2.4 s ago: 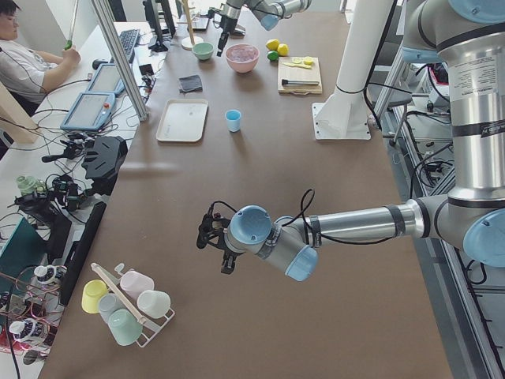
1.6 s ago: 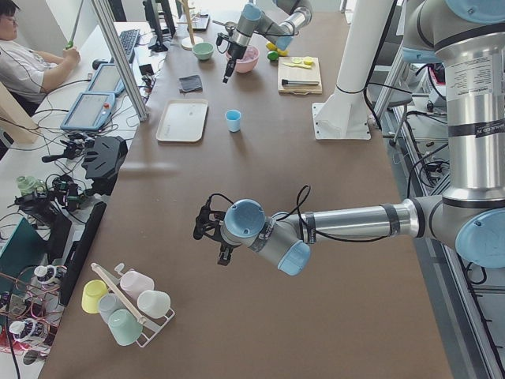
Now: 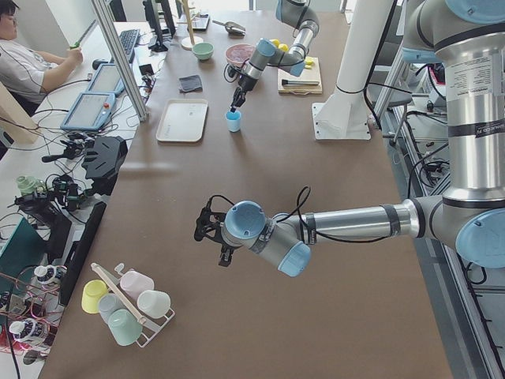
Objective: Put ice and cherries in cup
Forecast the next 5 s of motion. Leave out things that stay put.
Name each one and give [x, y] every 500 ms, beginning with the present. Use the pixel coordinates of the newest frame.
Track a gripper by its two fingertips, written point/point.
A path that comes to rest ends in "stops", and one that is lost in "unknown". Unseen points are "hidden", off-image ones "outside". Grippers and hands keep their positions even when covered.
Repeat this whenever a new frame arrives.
robot's left gripper: [224, 256]/[231, 229] [224, 256]/[231, 229] [224, 256]/[231, 229] [212, 244]/[220, 218] [204, 230]/[207, 203] [194, 209]/[200, 183] [196, 200]/[205, 177] [209, 207]/[219, 186] [210, 217]/[223, 200] [205, 219]/[218, 203] [209, 218]/[221, 204]
robot's right gripper: [230, 110]/[230, 107] [227, 111]/[227, 108] [220, 103]/[219, 96] [215, 81]/[215, 76] [219, 49]/[219, 43] [223, 32]/[222, 26] [230, 13]/[228, 6] [240, 8]/[237, 1] stops

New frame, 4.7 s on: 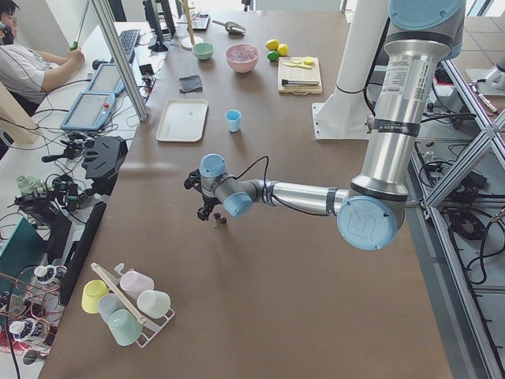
dark red cherries: [220, 219] [220, 219] [220, 219] [219, 210] [217, 199] [215, 189] hidden hidden hidden hidden hidden
robot's left gripper: [207, 218]/[220, 203] [210, 218]/[221, 205] [211, 218]/[221, 208] [214, 216]/[218, 212] [212, 207]/[215, 204] [208, 178]/[211, 175] [208, 137]/[210, 134] [221, 111]/[223, 108] [228, 106]/[230, 104] [227, 107]/[229, 105] [226, 110]/[229, 105]

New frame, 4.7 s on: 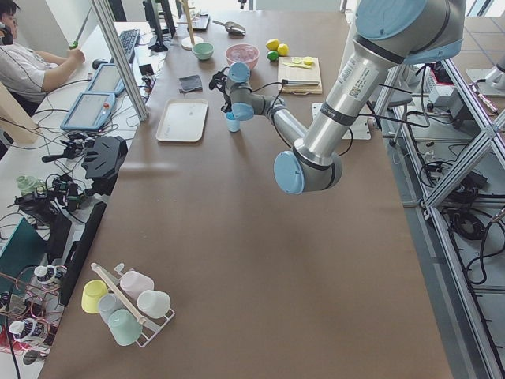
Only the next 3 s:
robot's left gripper: [227, 109]/[228, 107] [223, 112]/[230, 103] [213, 124]/[223, 107] [200, 157]/[208, 138] [190, 204]/[198, 182] [189, 234]/[196, 209] [197, 249]/[202, 223]

